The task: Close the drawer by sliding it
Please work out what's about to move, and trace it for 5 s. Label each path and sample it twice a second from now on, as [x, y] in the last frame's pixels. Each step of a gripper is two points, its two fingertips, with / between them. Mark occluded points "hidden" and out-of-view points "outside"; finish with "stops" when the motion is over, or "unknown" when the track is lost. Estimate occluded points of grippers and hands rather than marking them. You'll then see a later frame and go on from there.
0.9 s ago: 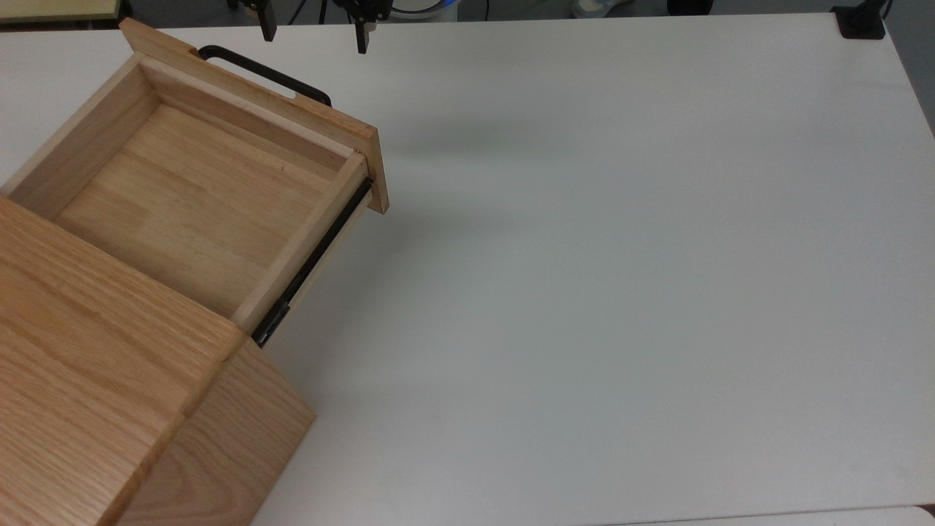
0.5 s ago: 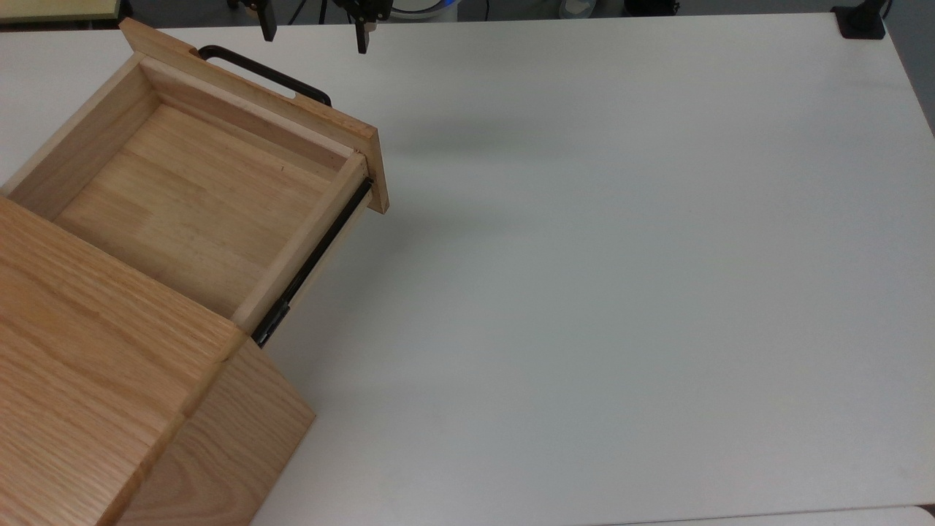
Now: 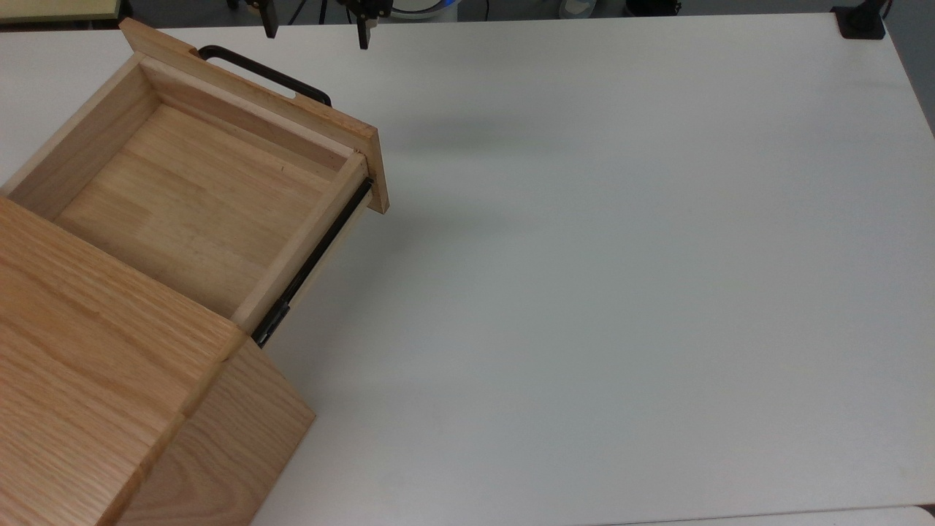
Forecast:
wooden drawer with black handle: [190, 183] [189, 183] [182, 190] [164, 211] [133, 248] [122, 261] [99, 290] [59, 335] [43, 355] [38, 361] [38, 361]
gripper: [279, 37]/[362, 46] [267, 29]/[344, 34] [292, 56]/[302, 59] [245, 93]/[245, 93] [202, 137]/[202, 137] [191, 145]/[192, 145] [167, 171]/[168, 171] [130, 210]/[130, 210] [106, 236]/[106, 236] [99, 218]/[99, 218] [209, 107]/[209, 107]

